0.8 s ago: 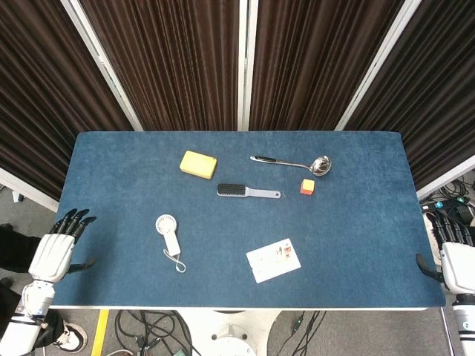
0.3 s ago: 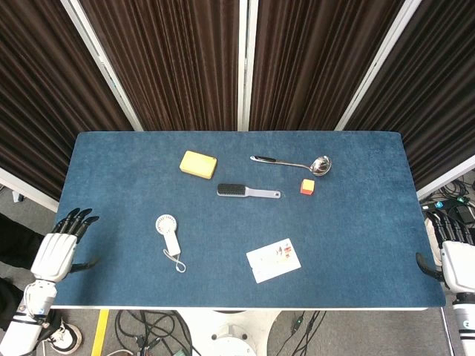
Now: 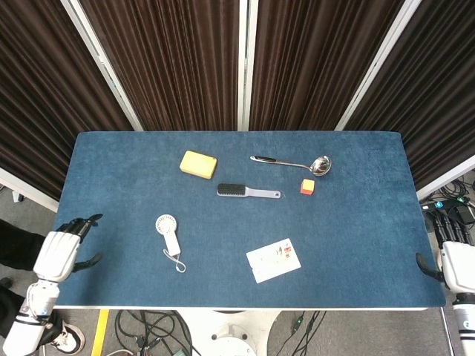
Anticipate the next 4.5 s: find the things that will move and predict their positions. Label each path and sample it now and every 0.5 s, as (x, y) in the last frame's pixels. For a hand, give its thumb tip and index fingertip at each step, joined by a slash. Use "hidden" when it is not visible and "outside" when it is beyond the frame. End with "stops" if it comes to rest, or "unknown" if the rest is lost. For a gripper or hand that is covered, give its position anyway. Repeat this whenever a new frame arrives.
left robot hand: (101, 254)/(102, 215) (125, 264)/(138, 235) (151, 265)/(164, 240) (154, 259)/(170, 235) (155, 257)/(170, 234) (154, 257)/(169, 234) (154, 258)/(168, 235) (156, 257)/(170, 234) (156, 253)/(166, 236) (127, 243)/(134, 221)
right robot hand: (418, 254)/(427, 213) (410, 253)/(417, 212) (411, 252)/(418, 211) (413, 252)/(421, 211) stops

